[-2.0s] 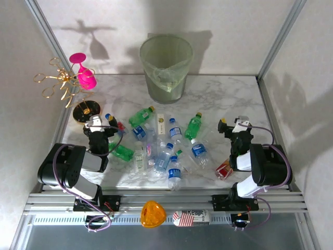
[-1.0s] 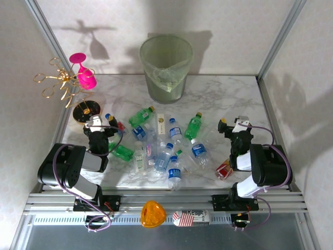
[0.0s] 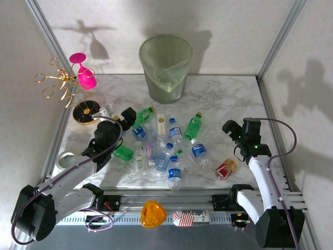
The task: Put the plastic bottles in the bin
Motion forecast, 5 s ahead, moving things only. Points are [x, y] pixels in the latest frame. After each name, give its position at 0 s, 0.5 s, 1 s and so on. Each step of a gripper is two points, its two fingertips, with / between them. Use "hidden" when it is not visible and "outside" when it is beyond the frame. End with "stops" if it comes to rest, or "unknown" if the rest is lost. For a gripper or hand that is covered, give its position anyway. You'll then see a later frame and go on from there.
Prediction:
red-label plastic bottle: [227, 169] [227, 169] [225, 168] [224, 162] [224, 137] [218, 95] [198, 53] hidden hidden hidden hidden
robot's left gripper: [117, 116]/[130, 108] [134, 123]/[148, 118] [128, 123]/[143, 117] [125, 123]/[140, 117] [128, 125]/[142, 117] [128, 128]/[141, 121] [125, 134]/[139, 128] [120, 135]/[133, 128] [108, 135]/[121, 126] [100, 139]/[112, 127] [102, 145]/[116, 133]
robot's right gripper: [228, 126]/[242, 138] [226, 148]/[240, 162] [222, 154]/[235, 168] [224, 161]/[232, 168] [224, 129]/[232, 135] [218, 80]/[227, 84] [185, 37]/[193, 40] [164, 40]/[172, 41] [161, 38]/[177, 39] [177, 48]/[195, 48] [194, 100]/[212, 101]

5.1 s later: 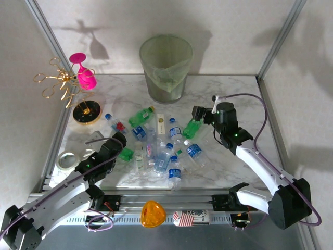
green plastic bottle: [120, 151] [120, 151] [119, 150] [118, 147] [116, 144] [111, 124] [131, 76] hidden hidden hidden hidden
robot's left gripper: [103, 147]/[117, 135] [110, 154]/[122, 144] [113, 157]/[124, 146] [114, 156]/[124, 146] [114, 154]/[122, 147] [110, 135]/[116, 127] [131, 84]/[141, 80] [164, 41]/[176, 39] [166, 54]/[176, 52] [162, 55]/[179, 50] [154, 63]/[173, 60]
robot's right gripper: [196, 107]/[214, 108] [196, 114]/[213, 116] [196, 115]/[213, 117] [196, 116]/[214, 118] [196, 117]/[214, 119] [194, 119]/[212, 121] [192, 120]/[208, 121] [194, 123]/[210, 124] [195, 124]/[211, 125] [195, 126]/[211, 128] [192, 127]/[207, 130]

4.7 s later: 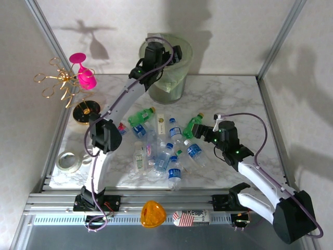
green plastic bottle: [193, 127] [193, 127] [193, 127] [191, 126] [191, 124] [191, 110] [188, 74] [172, 44] [166, 51] hidden hidden
clear unlabelled bottle with white cap: [212, 134] [212, 134] [212, 134] [213, 135] [211, 136] [207, 136] stops
robot's left gripper: [160, 53]/[178, 49] [146, 84]/[164, 82] [124, 124]/[138, 118] [120, 134]/[131, 126] [115, 137]/[126, 128] [109, 138]/[121, 129] [108, 137]/[121, 128] [119, 138]/[131, 131] [117, 138]/[129, 130] [117, 139]/[128, 131] [112, 133]/[125, 124]
robot's right gripper: [195, 126]/[210, 128] [189, 123]/[203, 127] [187, 120]/[200, 125] [184, 121]/[196, 126] [185, 121]/[194, 125] [186, 107]/[195, 111] [181, 72]/[190, 74] [166, 44]/[175, 45] [160, 52]/[169, 52] [156, 50]/[173, 49] [166, 58]/[183, 56]

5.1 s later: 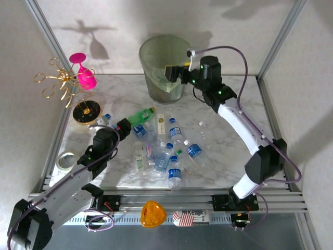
clear bottle with blue cap and red flower label: [118, 125] [118, 125] [118, 124] [118, 124] [117, 123] [111, 107] [125, 81] [153, 51] [163, 50] hidden hidden
robot's left gripper: [110, 129]/[125, 120] [111, 122]/[126, 112] [110, 127]/[124, 117] [113, 130]/[125, 121] [114, 129]/[122, 123] [109, 116]/[115, 111] [116, 88]/[123, 84] [153, 56]/[161, 55] [168, 50]/[176, 49] [162, 57]/[179, 53] [162, 60]/[181, 57]
robot's right gripper: [167, 68]/[184, 65] [178, 106]/[195, 104] [186, 116]/[204, 115] [187, 116]/[204, 115] [186, 116]/[204, 115] [186, 116]/[204, 115] [184, 119]/[201, 117] [184, 119]/[200, 117] [185, 120]/[201, 118] [185, 121]/[200, 119] [185, 123]/[202, 122]

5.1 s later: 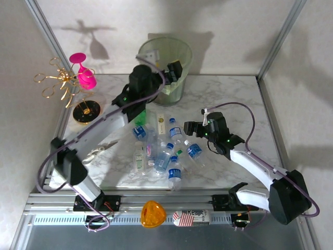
clear unlabelled bottle with white cap: [206, 136] [206, 136] [206, 136] [206, 136] [206, 136] [204, 128] [198, 96] [182, 59] [163, 45] [162, 51] hidden
robot's left gripper: [159, 64]/[178, 62] [145, 110]/[159, 106] [150, 127]/[164, 121] [152, 125]/[166, 119] [149, 123]/[163, 117] [141, 126]/[155, 120] [127, 131]/[140, 123] [114, 137]/[126, 128] [114, 141]/[126, 132] stops
robot's right gripper: [186, 124]/[203, 124] [192, 132]/[210, 132] [198, 133]/[216, 133] [199, 135]/[214, 135] [200, 134]/[212, 135] [200, 128]/[209, 129] [192, 95]/[200, 96] [177, 54]/[185, 54] [157, 43]/[166, 43] [156, 52]/[169, 52] [153, 47]/[171, 45]

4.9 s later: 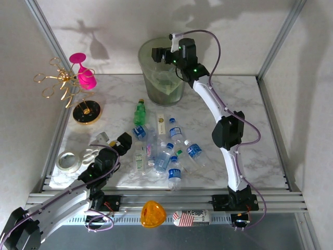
green plastic bottle: [140, 113] [140, 113] [140, 113] [140, 113] [140, 113] [140, 110] [131, 93] [127, 70] [162, 43] [173, 49] hidden
robot's left gripper: [114, 141]/[126, 133] [110, 134]/[124, 125] [122, 118]/[138, 113] [130, 111]/[147, 108] [133, 114]/[148, 113] [134, 114]/[144, 113] [124, 102]/[135, 100] [125, 82]/[136, 78] [158, 56]/[169, 54] [166, 61]/[178, 60] [165, 60]/[184, 59]
robot's right gripper: [154, 49]/[171, 47] [157, 59]/[175, 55] [170, 109]/[186, 105] [178, 122]/[195, 121] [181, 123]/[198, 122] [182, 123]/[199, 122] [182, 122]/[199, 121] [182, 123]/[199, 122] [185, 123]/[202, 121] stops

